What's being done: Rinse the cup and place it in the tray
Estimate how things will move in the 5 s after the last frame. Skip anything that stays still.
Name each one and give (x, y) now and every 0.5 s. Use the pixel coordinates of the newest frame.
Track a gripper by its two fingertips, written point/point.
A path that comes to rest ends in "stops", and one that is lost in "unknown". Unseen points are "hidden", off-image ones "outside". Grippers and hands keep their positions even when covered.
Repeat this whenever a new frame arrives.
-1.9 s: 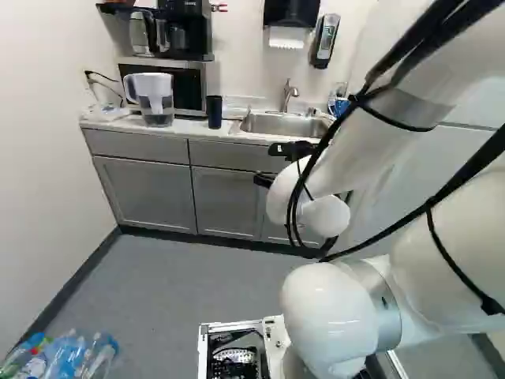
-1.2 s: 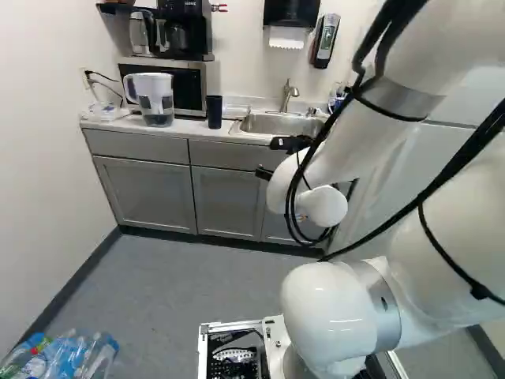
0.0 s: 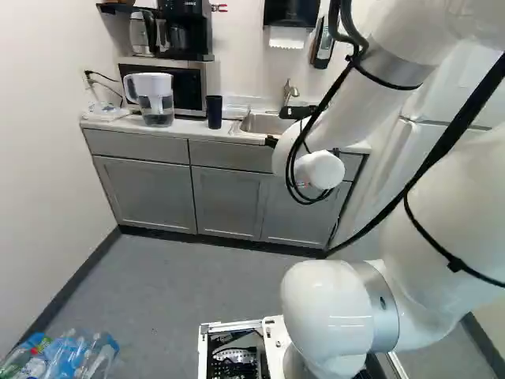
black gripper with orange tips: (267, 141)/(310, 148) (270, 132)/(312, 138) (271, 123)/(315, 130) (272, 117)/(316, 123) (272, 111)/(316, 116) (273, 105)/(316, 110) (273, 99)/(316, 105) (274, 93)/(317, 99) (274, 88)/(318, 93) (275, 81)/(318, 87) (275, 78)/(319, 83)

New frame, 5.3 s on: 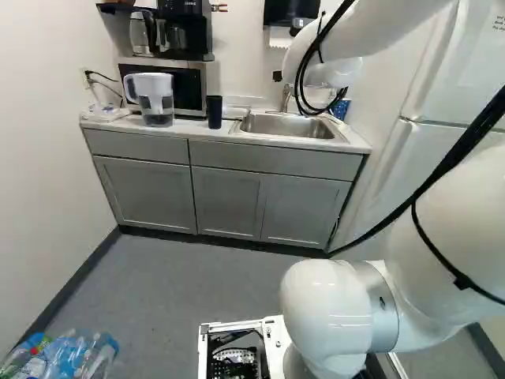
metal faucet handle: (288, 84) (288, 84) (295, 85) (302, 86) (308, 87) stops
black gripper with orange tips: (275, 77)/(319, 81) (275, 77)/(319, 81) (275, 77)/(319, 81) (275, 77)/(319, 81) (275, 77)/(319, 81) (275, 77)/(319, 81) (275, 77)/(318, 82) (275, 77)/(317, 82) (273, 80)/(313, 85) (272, 82)/(310, 87) (270, 83)/(307, 89)

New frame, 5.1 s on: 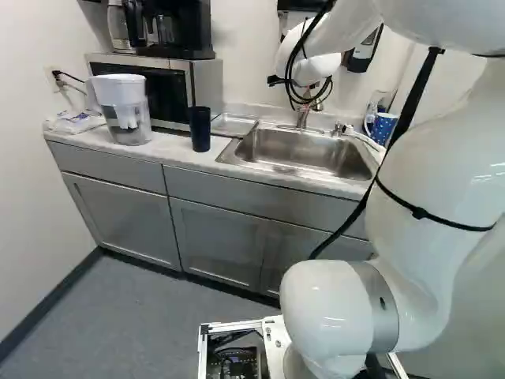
black gripper with orange tips: (270, 84)/(306, 89) (271, 85)/(306, 91) (272, 87)/(305, 93) (272, 88)/(305, 93) (273, 87)/(306, 92) (274, 84)/(307, 89) (276, 79)/(309, 85) (275, 75)/(308, 81) (270, 76)/(303, 81) (266, 78)/(300, 84) (263, 84)/(297, 89)

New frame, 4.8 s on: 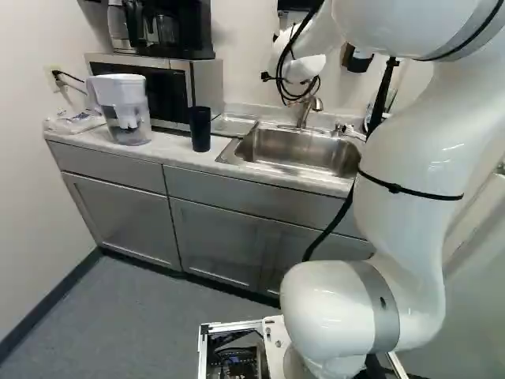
black gripper with orange tips: (264, 80)/(297, 85) (261, 89)/(295, 96) (261, 101)/(296, 108) (263, 114)/(298, 120) (268, 126)/(303, 132) (275, 133)/(312, 140) (282, 137)/(320, 143) (281, 136)/(319, 143) (277, 134)/(315, 141) (266, 126)/(303, 133) (259, 111)/(295, 117)

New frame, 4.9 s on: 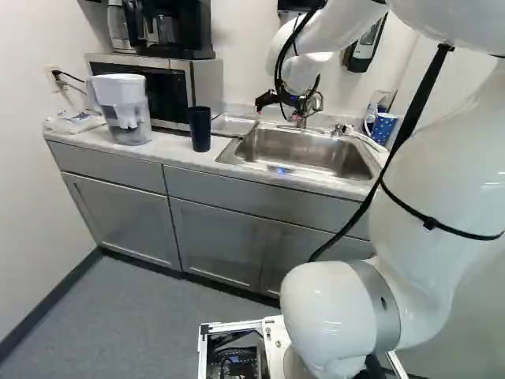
black gripper with orange tips: (259, 114)/(295, 120) (260, 98)/(296, 104) (264, 89)/(300, 96) (272, 88)/(307, 94) (278, 88)/(312, 93) (280, 88)/(313, 93) (279, 87)/(312, 92) (278, 84)/(311, 90) (278, 84)/(311, 89) (272, 84)/(306, 89) (268, 92)/(301, 98)

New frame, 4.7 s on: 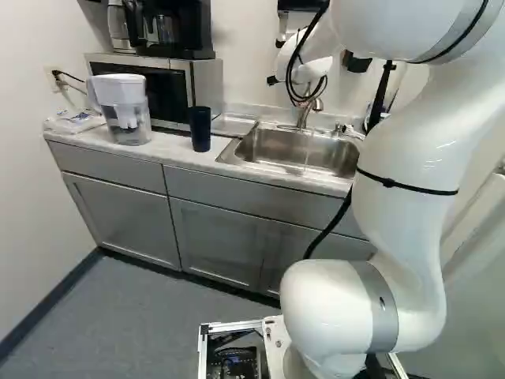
black gripper with orange tips: (270, 84)/(303, 89) (266, 98)/(300, 103) (263, 112)/(297, 118) (260, 126)/(294, 132) (263, 132)/(298, 139) (266, 139)/(302, 145) (276, 142)/(313, 149) (288, 144)/(326, 152) (288, 144)/(326, 152) (285, 144)/(322, 152) (276, 144)/(314, 152)

